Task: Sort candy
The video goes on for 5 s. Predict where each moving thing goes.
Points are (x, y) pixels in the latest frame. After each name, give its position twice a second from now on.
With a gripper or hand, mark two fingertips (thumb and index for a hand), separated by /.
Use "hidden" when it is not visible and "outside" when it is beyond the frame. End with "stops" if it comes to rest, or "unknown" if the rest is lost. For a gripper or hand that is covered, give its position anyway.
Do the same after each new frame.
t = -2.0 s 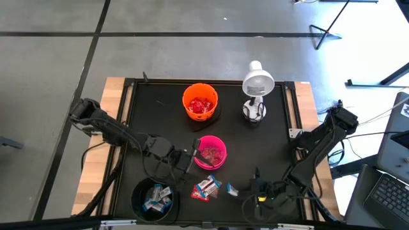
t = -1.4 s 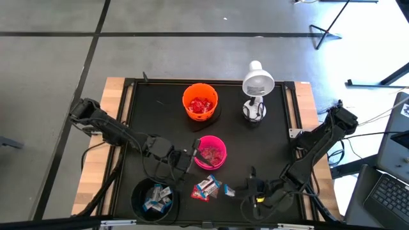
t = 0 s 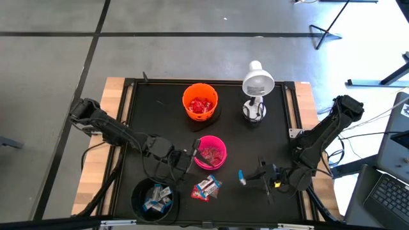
blue and white candy bar: (242, 177) (242, 177) (242, 177) (242, 176) (242, 173) (242, 168) (241, 164) (237, 159) (233, 155) (231, 150) (229, 146)
left gripper: (213, 165)/(212, 167) (213, 165)/(212, 167) (214, 165)/(212, 167) (214, 165)/(213, 167) (214, 163)/(211, 169) (215, 159)/(209, 172) (216, 157)/(210, 172) (219, 152)/(214, 166) (221, 146)/(218, 161) (223, 143)/(221, 157) (224, 140)/(224, 154)
right gripper: (243, 178)/(243, 180) (243, 178)/(243, 180) (243, 177)/(243, 179) (243, 176)/(243, 178) (243, 173)/(243, 175) (243, 169)/(243, 171) (241, 166)/(241, 168) (238, 161)/(237, 165) (234, 157)/(233, 162) (232, 152)/(230, 157) (231, 147)/(229, 152)

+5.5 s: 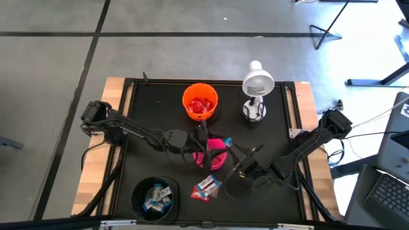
blue and white candy bar: (228, 142) (225, 141) (223, 140) (195, 156) (160, 176) (154, 192) (155, 195) stops
left gripper: (226, 137)/(227, 150) (226, 138)/(227, 147) (226, 140)/(227, 143) (198, 156)/(198, 158) (162, 176)/(161, 178) (156, 192)/(155, 194) (171, 180)/(166, 189) (184, 165)/(176, 181) (186, 161)/(179, 171) (185, 157)/(178, 167) (185, 154)/(178, 164)
right gripper: (231, 142)/(227, 147) (229, 142)/(225, 148) (228, 142)/(222, 149) (235, 149)/(228, 159) (245, 157)/(236, 172) (247, 160)/(238, 176) (236, 170)/(231, 187) (226, 179)/(225, 196) (226, 179)/(226, 197) stops

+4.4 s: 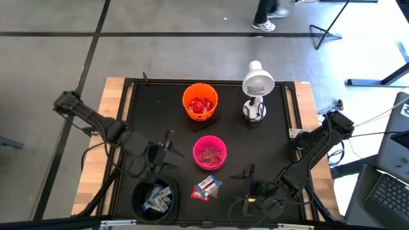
left gripper: (185, 157)/(178, 167) (185, 155)/(178, 164) (185, 152)/(178, 161) (181, 150)/(174, 160) (177, 147)/(171, 159) (176, 147)/(171, 158) (176, 147)/(171, 159) (175, 150)/(170, 161) (173, 153)/(167, 163) (172, 155)/(163, 166) (171, 157)/(161, 167)
right gripper: (228, 178)/(228, 196) (228, 177)/(228, 196) (229, 176)/(229, 195) (230, 177)/(230, 195) (231, 177)/(230, 195) (223, 180)/(223, 197) (215, 182)/(213, 197) (213, 182)/(210, 195) stops

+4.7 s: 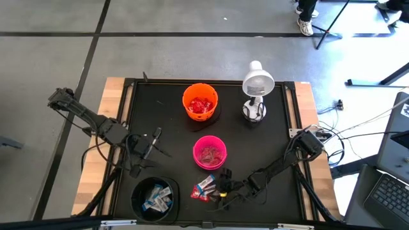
blue and white candy bar: (210, 188) (209, 188) (209, 187) (207, 188) (205, 191) (204, 192) (204, 194) (201, 190) (200, 184) (197, 178) (193, 175)
left gripper: (171, 157)/(161, 167) (171, 157)/(161, 167) (171, 157)/(161, 167) (172, 157)/(161, 167) (173, 159)/(162, 169) (175, 162)/(163, 173) (177, 165)/(165, 176) (180, 170)/(170, 182) (186, 170)/(177, 183) (190, 167)/(182, 183) (193, 168)/(185, 182)
right gripper: (212, 183)/(208, 195) (211, 184)/(208, 192) (210, 185)/(209, 190) (209, 187)/(208, 190) (207, 190)/(206, 192) (206, 192)/(206, 194) (205, 193)/(205, 196) (204, 190)/(204, 192) (203, 185)/(202, 186) (201, 179)/(200, 181) (198, 176)/(196, 179)

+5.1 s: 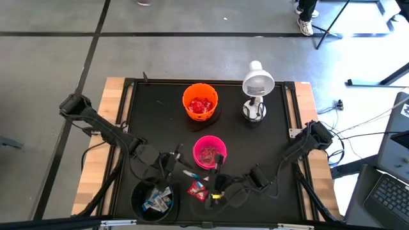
blue and white candy bar: (192, 174) (188, 172) (184, 170) (175, 172) (153, 184) (145, 193) (149, 197) (154, 198) (158, 200) stops
left gripper: (193, 169)/(185, 181) (189, 168)/(183, 177) (184, 167)/(181, 172) (175, 170)/(173, 172) (153, 182)/(152, 184) (144, 191)/(142, 193) (150, 194)/(146, 198) (158, 194)/(149, 202) (165, 188)/(154, 199) (172, 179)/(161, 191) (175, 169)/(165, 181)
right gripper: (197, 176)/(196, 178) (202, 177)/(199, 185) (206, 178)/(203, 191) (213, 181)/(209, 199) (222, 189)/(215, 204) (223, 187)/(217, 203) (223, 186)/(218, 202) (224, 186)/(219, 202) (225, 185)/(222, 200) (226, 183)/(223, 198) (227, 182)/(224, 197)

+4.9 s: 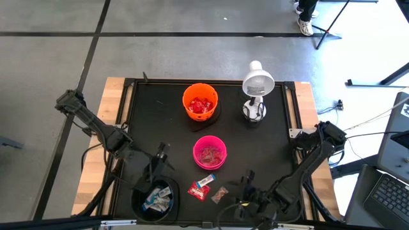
left gripper: (175, 170)/(165, 182) (173, 166)/(163, 175) (171, 162)/(161, 168) (173, 153)/(163, 162) (174, 150)/(169, 159) (174, 149)/(169, 158) (174, 147)/(170, 157) (174, 148)/(167, 158) (174, 149)/(166, 158) (173, 149)/(165, 159) (172, 151)/(164, 161)
right gripper: (228, 182)/(224, 197) (225, 180)/(220, 196) (222, 179)/(216, 194) (220, 178)/(213, 194) (219, 178)/(213, 194) (219, 178)/(213, 194) (219, 178)/(213, 194) (219, 179)/(213, 194) (219, 179)/(213, 194) (219, 182)/(213, 196) (217, 186)/(213, 198)
hand on the right: outside outside outside outside (306, 6)/(302, 8) (317, 21)/(314, 26) (335, 29)/(332, 35) outside outside outside outside

